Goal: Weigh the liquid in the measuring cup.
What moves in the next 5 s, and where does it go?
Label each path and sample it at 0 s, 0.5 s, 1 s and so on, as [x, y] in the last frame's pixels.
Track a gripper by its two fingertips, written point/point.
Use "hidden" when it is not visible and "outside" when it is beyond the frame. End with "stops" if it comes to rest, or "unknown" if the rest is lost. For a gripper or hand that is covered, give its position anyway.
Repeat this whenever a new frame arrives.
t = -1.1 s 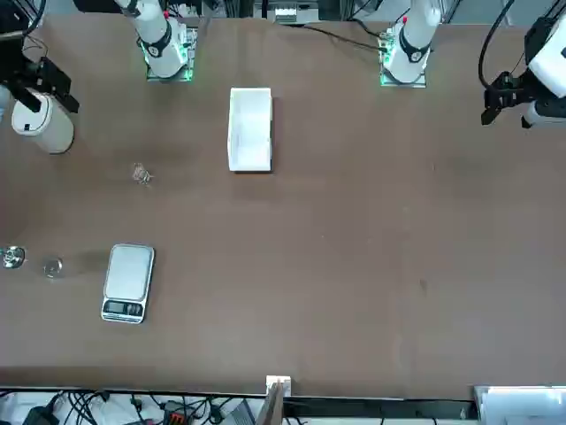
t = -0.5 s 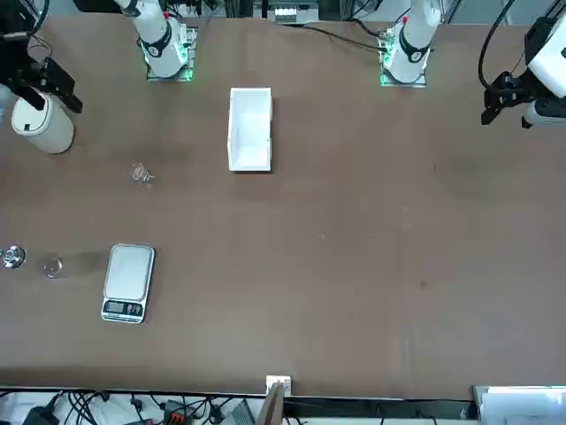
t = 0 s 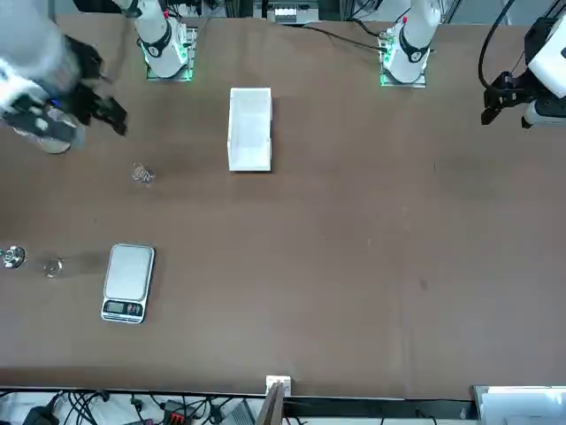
small clear measuring cup: [141, 174] [141, 174] [141, 174] [141, 174] [141, 174] [141, 174] [141, 174] [141, 174] [141, 174] [141, 174] [128, 193]
left gripper: [122, 134]/[86, 124] [169, 178]/[142, 164] [177, 196]/[159, 175] [163, 198]/[156, 172] [151, 199]/[152, 171] [142, 194]/[148, 168] [138, 191]/[146, 164] [136, 185]/[145, 159] [134, 184]/[143, 158] [134, 182]/[142, 162] [122, 204]/[130, 183]

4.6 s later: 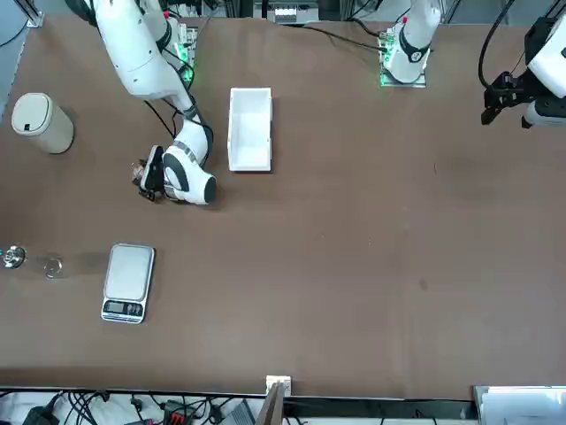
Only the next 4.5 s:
small clear measuring cup: [141, 174] [124, 200] [118, 225] [123, 247] [128, 270] stops
left gripper: [134, 182]/[141, 163] [119, 212]/[126, 189] [114, 238]/[118, 214] [119, 260]/[120, 236] [125, 282]/[121, 259] [137, 280]/[128, 258] [149, 278]/[134, 257] [149, 237]/[121, 223] [124, 205]/[88, 193] [103, 170]/[65, 165]

